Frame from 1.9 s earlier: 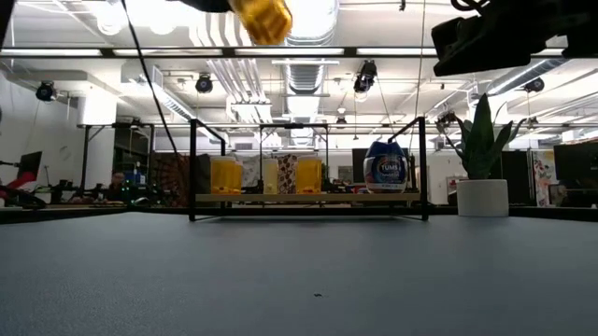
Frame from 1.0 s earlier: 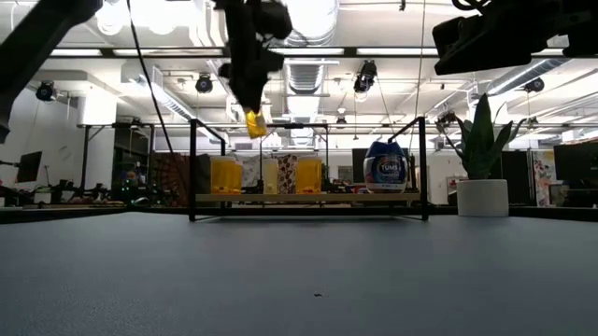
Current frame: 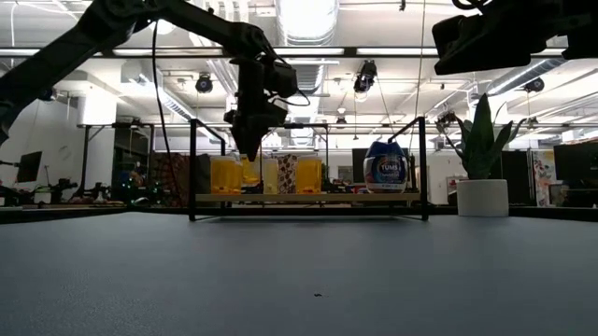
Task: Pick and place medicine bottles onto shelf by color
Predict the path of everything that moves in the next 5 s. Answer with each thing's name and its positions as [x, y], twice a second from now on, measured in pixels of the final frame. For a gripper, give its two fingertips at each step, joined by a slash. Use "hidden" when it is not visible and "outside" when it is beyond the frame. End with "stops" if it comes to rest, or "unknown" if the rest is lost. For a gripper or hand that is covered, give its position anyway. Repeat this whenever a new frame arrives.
small orange pill bottle: [250, 170] [245, 177] [247, 178] [249, 178] [249, 178] [247, 178] [242, 178] stops
robot's left gripper: [244, 158]/[250, 160] [237, 167]/[243, 170] [241, 167]/[248, 170] [241, 151]/[247, 153] [252, 154]/[253, 154] [253, 166]/[253, 166] [245, 165]/[246, 166] [243, 165]/[244, 165] [248, 147]/[248, 147] [280, 30]/[280, 29] outside
robot's right gripper: [438, 71]/[438, 71] [438, 71]/[438, 71] [438, 72]/[438, 72] [438, 72]/[438, 72] [438, 72]/[438, 72] [438, 72]/[438, 72] [438, 72]/[438, 72] [438, 72]/[438, 72] [438, 72]/[438, 72] [427, 78]/[427, 78] [402, 104]/[402, 104]

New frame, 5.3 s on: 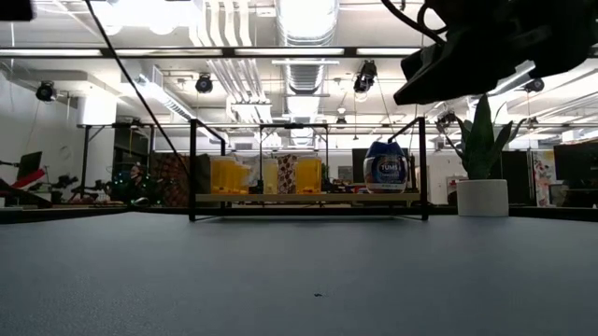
pink pill bottle: hidden hidden hidden hidden hidden [143, 150] [260, 117] [310, 96] [323, 76] [324, 72] [333, 83]
robot's left gripper: outside outside outside outside outside [110, 146]/[97, 137] [276, 108]/[276, 101] [318, 80]/[321, 72] [334, 59]/[338, 49] [339, 51]/[342, 42] [330, 38]/[332, 28]
robot's right gripper: [398, 100]/[398, 101] [404, 96]/[404, 96] [404, 96]/[404, 96] [401, 91]/[401, 91] [402, 93]/[402, 93] [405, 98]/[405, 98] [403, 82]/[388, 95] [358, 84]/[342, 102] [326, 86]/[318, 100] [321, 82]/[318, 87] [338, 117]/[333, 121]

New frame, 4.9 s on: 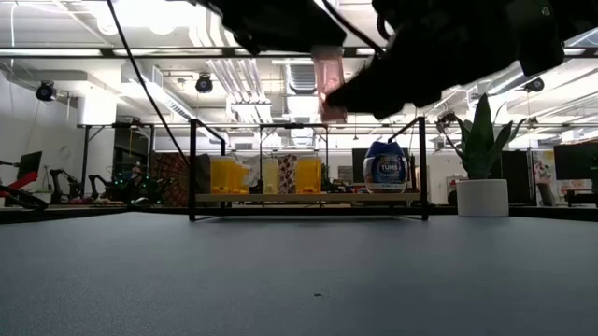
pink pill bottle: [330, 84] [347, 79] [353, 74] [353, 73] [348, 88] [342, 107] [342, 108] [341, 108] [340, 107] [339, 103] [337, 100]
robot's left gripper: [336, 46]/[338, 37] [315, 57]/[317, 44] [333, 68]/[339, 53] [349, 69]/[354, 60] [344, 79]/[347, 74] [339, 104]/[342, 101] [338, 105]/[341, 102] [338, 105]/[341, 102] [335, 107]/[343, 100] [299, 72]/[298, 68] outside
robot's right gripper: [329, 100]/[324, 105] [350, 106]/[347, 111] [347, 88]/[345, 94] [347, 87]/[345, 93] [354, 92]/[349, 102] [362, 62]/[354, 81] [345, 81]/[341, 93] [345, 87]/[343, 93] [349, 92]/[347, 97] [368, 60]/[364, 65] [334, 64]/[335, 67]

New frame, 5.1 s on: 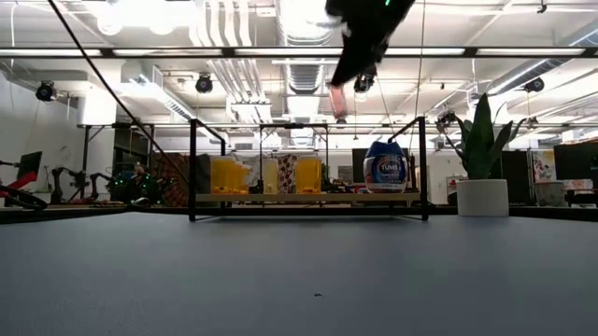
pink pill bottle: [336, 99] [336, 149] [337, 172] [336, 175] [335, 176] [334, 176] [334, 176] [337, 176] stops
robot's right gripper: [333, 84]/[334, 85] [332, 150]/[334, 149] [332, 161]/[334, 160] [331, 163]/[335, 162] [333, 164]/[337, 162] [332, 149]/[335, 148] [330, 156]/[330, 156] [334, 160]/[334, 160] [336, 160]/[336, 160] [335, 154]/[335, 154] [346, 125]/[346, 125]

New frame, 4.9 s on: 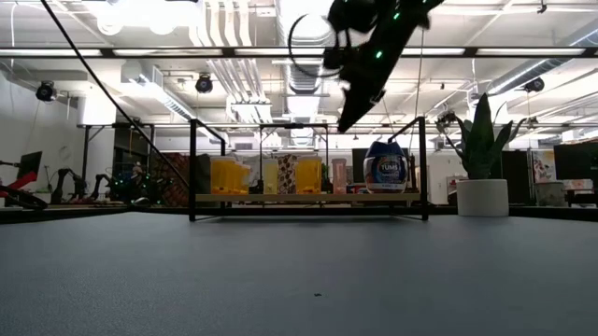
robot's left gripper: outside [263, 30]/[272, 16] [268, 92]/[275, 88] [282, 138]/[283, 138] [273, 152]/[273, 152] [274, 155]/[274, 155] [274, 162]/[274, 162] [274, 162]/[274, 162] [272, 162]/[273, 162] [272, 156]/[273, 156] [282, 141]/[282, 141]
robot's right gripper: [338, 134]/[338, 134] [402, 87]/[402, 87] [432, 69]/[432, 69] [434, 71]/[434, 71] stops

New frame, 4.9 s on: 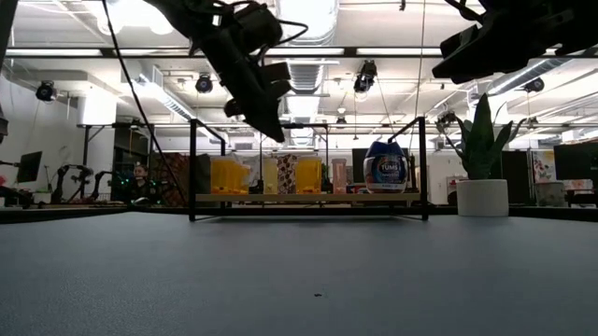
robot's left gripper: [280, 141]/[281, 141] [269, 156]/[269, 156] [267, 157]/[267, 157] [273, 152]/[274, 153] [268, 161]/[268, 161] [266, 150]/[266, 150] [262, 149]/[262, 149] [253, 152]/[253, 152] stops

